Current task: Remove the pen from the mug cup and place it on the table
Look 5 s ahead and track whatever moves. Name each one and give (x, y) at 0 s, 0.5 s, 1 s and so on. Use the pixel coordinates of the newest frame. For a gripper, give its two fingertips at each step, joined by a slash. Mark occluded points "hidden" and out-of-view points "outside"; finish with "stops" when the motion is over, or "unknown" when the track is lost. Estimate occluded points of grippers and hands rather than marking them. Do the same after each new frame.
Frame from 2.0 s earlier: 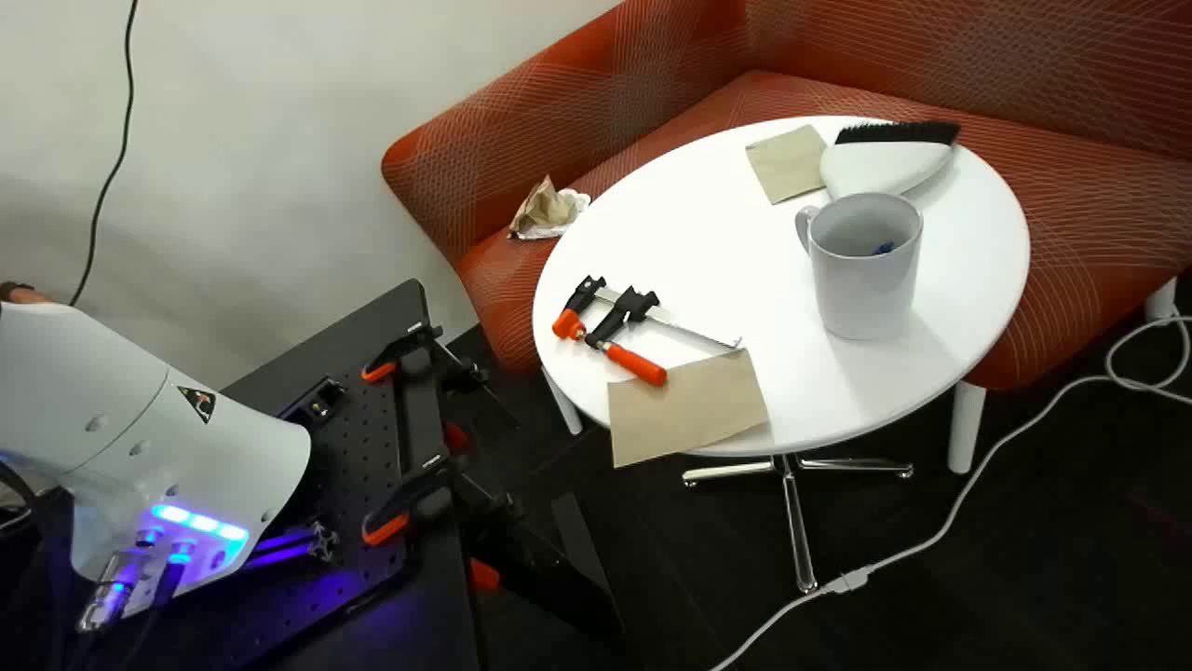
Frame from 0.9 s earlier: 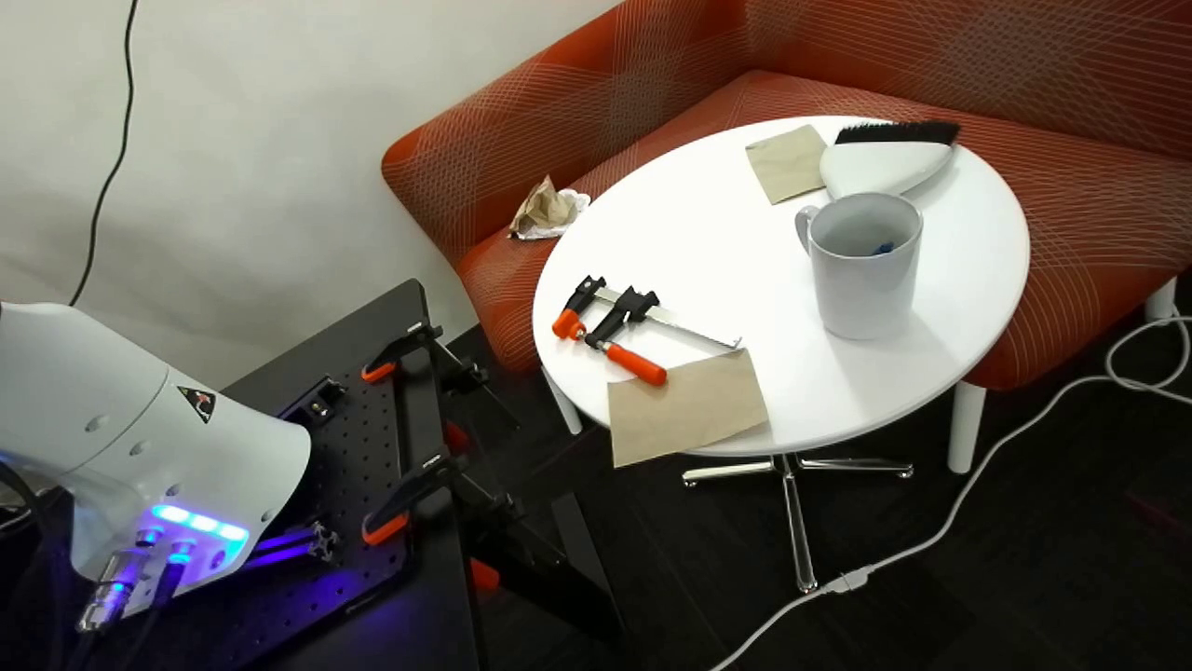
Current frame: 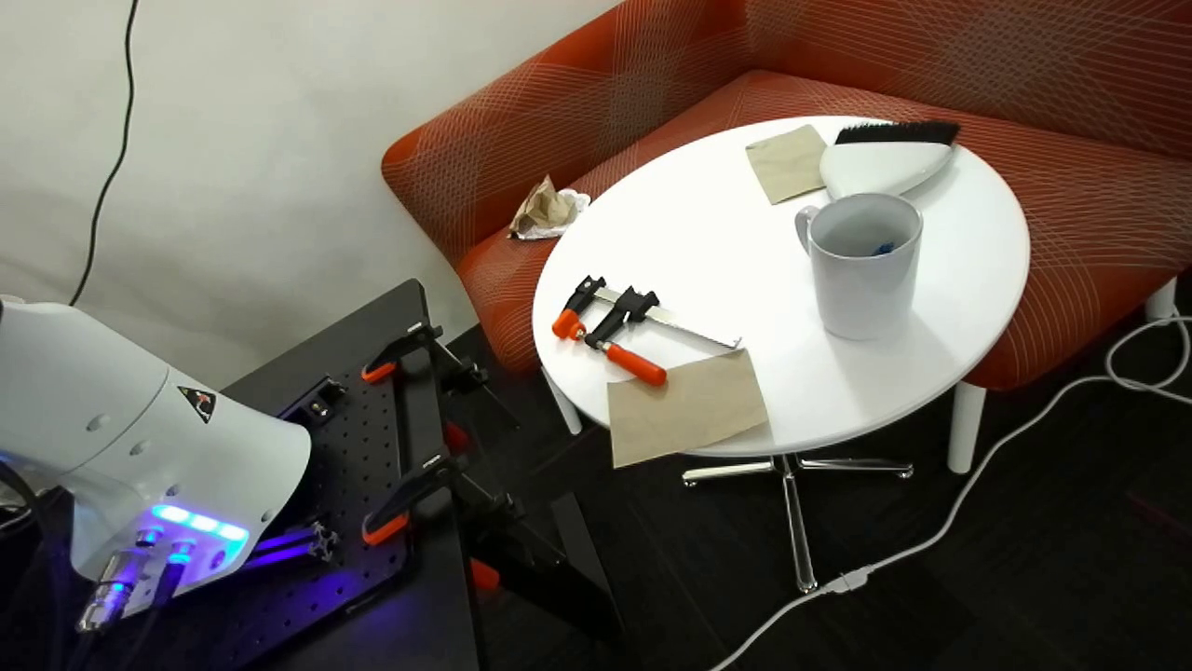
gripper: outside outside outside outside (789, 3)/(669, 55) (830, 68)/(712, 106) (834, 77)/(717, 113) (860, 113)/(744, 148) (890, 159)/(777, 195) (876, 191)/(811, 211) (884, 213)/(831, 229)

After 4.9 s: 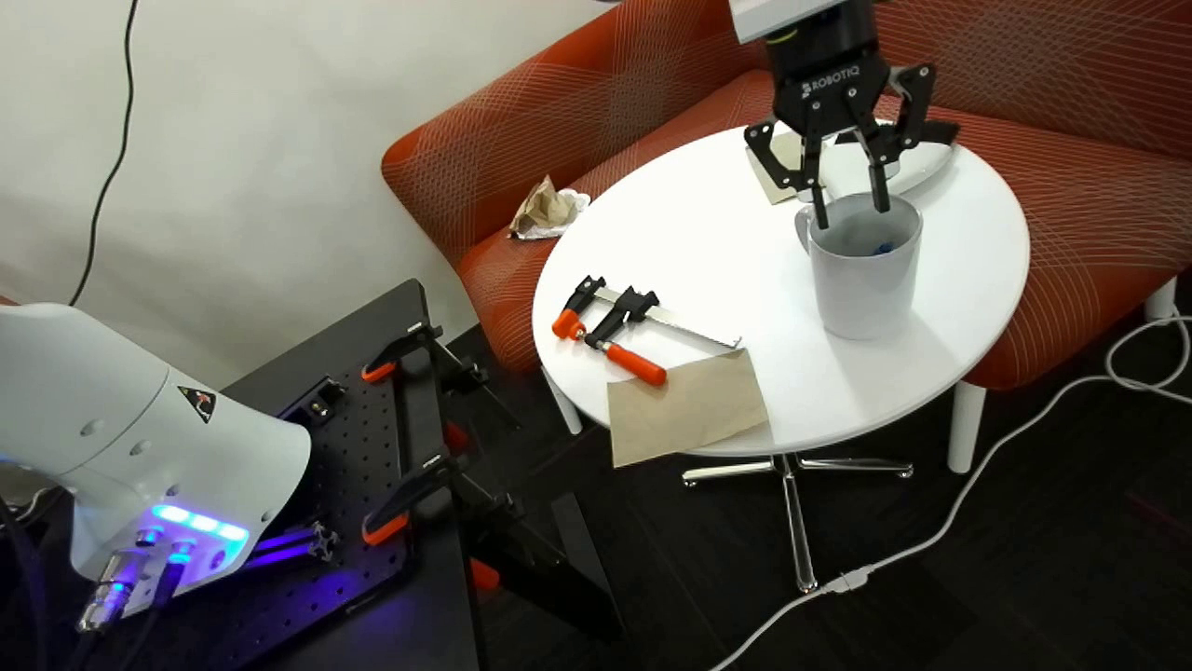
blue pen: (868, 276) (868, 276) (868, 276) (867, 257) (867, 237) (852, 208) (784, 137) (723, 94) (690, 106) (686, 136) (696, 165)
gripper: (880, 207)/(826, 224) (887, 229)/(847, 240) (887, 249)/(853, 257) (886, 259)/(865, 263) (887, 255)/(870, 258) (870, 197)/(851, 201) (807, 116)/(787, 124) (721, 72)/(705, 80) (691, 90)/(678, 98) (702, 136)/(690, 143) (715, 167)/(705, 173)

